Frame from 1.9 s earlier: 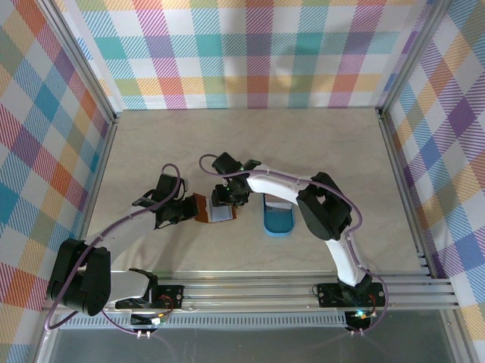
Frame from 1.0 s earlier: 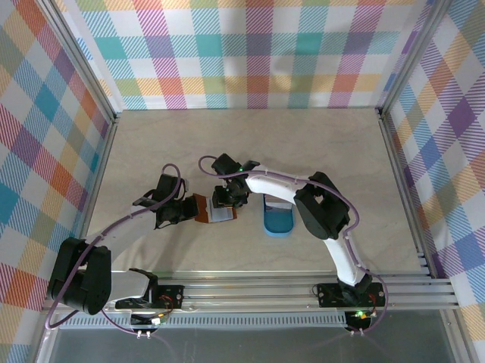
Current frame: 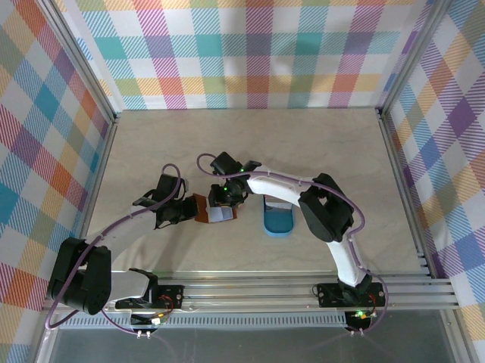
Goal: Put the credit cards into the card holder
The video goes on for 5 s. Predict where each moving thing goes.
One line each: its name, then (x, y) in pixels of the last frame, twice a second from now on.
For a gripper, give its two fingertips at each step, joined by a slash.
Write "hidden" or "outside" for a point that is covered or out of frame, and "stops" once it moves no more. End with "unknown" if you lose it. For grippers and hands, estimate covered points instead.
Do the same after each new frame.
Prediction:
robot's right gripper: (214, 205)/(221, 205) (209, 204)/(216, 204) (213, 204)/(221, 204) (219, 205)/(230, 203) (216, 206)/(229, 203) (217, 207)/(228, 205) (217, 207)/(225, 206) stops

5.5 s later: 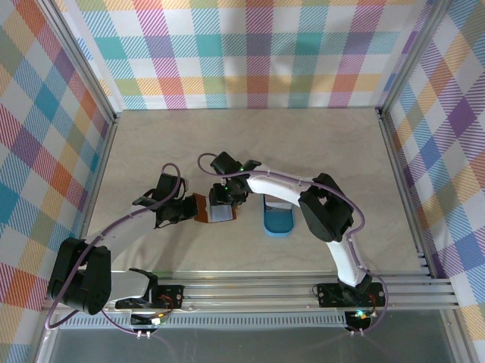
robot's right gripper: (216, 203)/(228, 202) (217, 204)/(229, 203) (216, 207)/(228, 205) (214, 207)/(225, 207) (210, 205)/(216, 205) (205, 205)/(212, 206) (204, 205)/(212, 206) (203, 203)/(211, 205) (201, 204)/(209, 205) (201, 204)/(208, 205) (205, 204)/(213, 205)

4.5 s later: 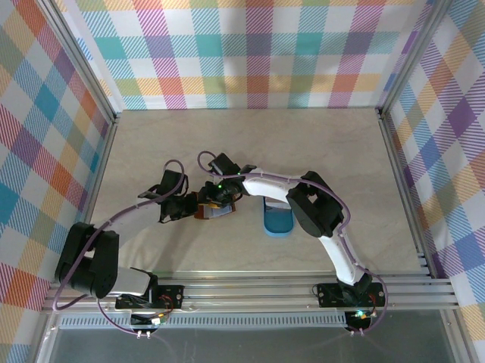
brown leather card holder: (214, 203) (217, 200) (217, 199) (217, 199) (218, 198) (218, 196) stops
robot's left gripper: (194, 207)/(194, 207) (196, 205)/(197, 205) (194, 197)/(196, 197) (200, 216)/(200, 216) (207, 209)/(207, 209) (208, 207)/(208, 207) (208, 205)/(208, 205) (208, 205)/(208, 205) (202, 198)/(202, 197) (192, 197)/(193, 197) (197, 193)/(198, 192)
robot's right gripper: (201, 204)/(208, 205) (206, 204)/(213, 205) (206, 203)/(213, 204) (205, 202)/(213, 203) (205, 202)/(213, 203) (206, 199)/(214, 201) (210, 193)/(220, 195) (209, 193)/(220, 193) (201, 190)/(211, 190) (197, 191)/(206, 191) (198, 180)/(208, 180)

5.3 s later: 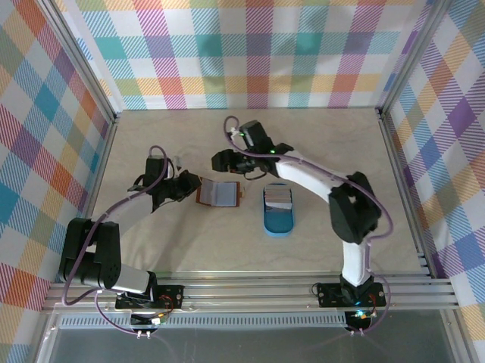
robot's left gripper: (200, 184)/(202, 183) (204, 171)/(213, 171) (215, 179)/(224, 187) (217, 186)/(225, 200) (221, 190)/(229, 208) stops
robot's right gripper: (213, 166)/(223, 166) (265, 174)/(278, 161) (279, 203)/(282, 184) (278, 209)/(277, 190) (277, 210)/(275, 191) (279, 207)/(277, 189) (280, 205)/(278, 189) (280, 203)/(279, 190) (279, 200)/(278, 192) (279, 199)/(279, 196) (280, 201)/(280, 200)

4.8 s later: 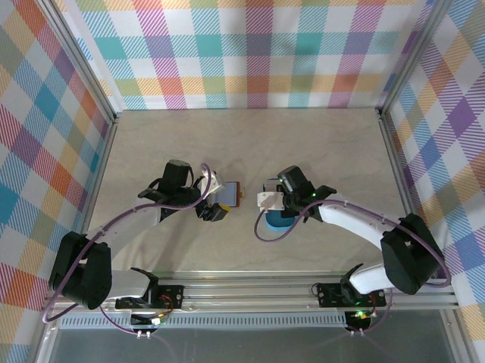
white patterned credit card: hidden (274, 197) (257, 163) (248, 156) (244, 156) (244, 153) (246, 158) (246, 159) (248, 161) (251, 173) (250, 179)
robot's left gripper: (222, 190)/(229, 209) (222, 185)/(231, 204) (214, 152)/(224, 155) (235, 156)/(238, 155) (242, 155)/(242, 155) (241, 150)/(241, 149) (247, 159)/(247, 159) (245, 160)/(245, 160) (241, 164)/(247, 161) (212, 166)/(221, 160) (206, 171)/(216, 165)
robot's right gripper: (280, 200)/(280, 199) (277, 197)/(277, 197) (261, 156)/(261, 155) (250, 153)/(250, 153) (248, 151)/(252, 151) (261, 155)/(266, 156) (256, 159)/(258, 160) (254, 160)/(255, 161) (258, 157)/(258, 157) (262, 175)/(262, 175) (257, 181)/(258, 181)

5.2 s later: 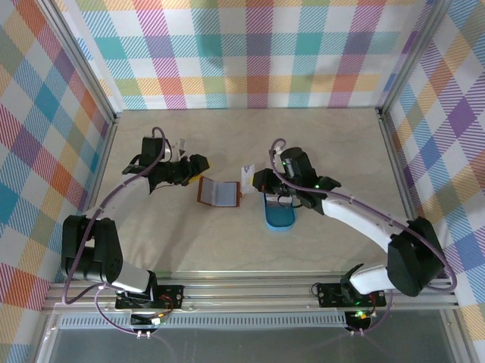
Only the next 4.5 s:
white patterned credit card: (249, 179) (238, 180) (230, 181) (225, 185) (223, 188) (222, 190) (220, 189) (219, 192) stops
robot's left gripper: (201, 173)/(210, 166) (200, 177)/(206, 172) (199, 180)/(204, 177) (200, 188)/(203, 186) (199, 190)/(202, 188) (199, 193)/(201, 192) stops
robot's right gripper: (253, 180)/(253, 180) (242, 182)/(243, 182) (232, 182)/(233, 182) (228, 185)/(228, 185) (226, 187)/(226, 187) (225, 190)/(226, 190) (223, 188)/(224, 188) (224, 191)/(224, 191) stops

